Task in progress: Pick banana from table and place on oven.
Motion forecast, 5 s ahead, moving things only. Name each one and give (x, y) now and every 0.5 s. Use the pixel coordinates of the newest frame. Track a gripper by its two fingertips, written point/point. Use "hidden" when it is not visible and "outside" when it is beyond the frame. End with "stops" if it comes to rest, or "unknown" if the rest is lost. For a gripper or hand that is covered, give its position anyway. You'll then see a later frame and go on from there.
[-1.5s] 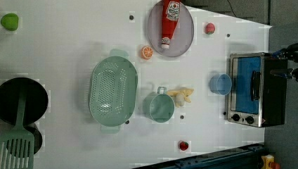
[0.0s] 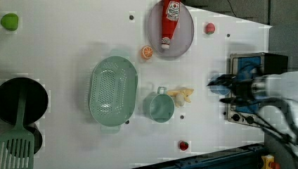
peeled toy banana: (180, 96) (180, 96) (180, 97) (180, 98) (194, 97) (233, 93) (281, 89) (289, 88) (284, 89) (279, 89) (279, 89)
black robot gripper: (207, 84)/(219, 100) (193, 81)/(204, 96) (180, 86)/(190, 97) (176, 90)/(183, 96) (191, 88)/(195, 92) outside outside outside outside (285, 80)/(289, 81) outside

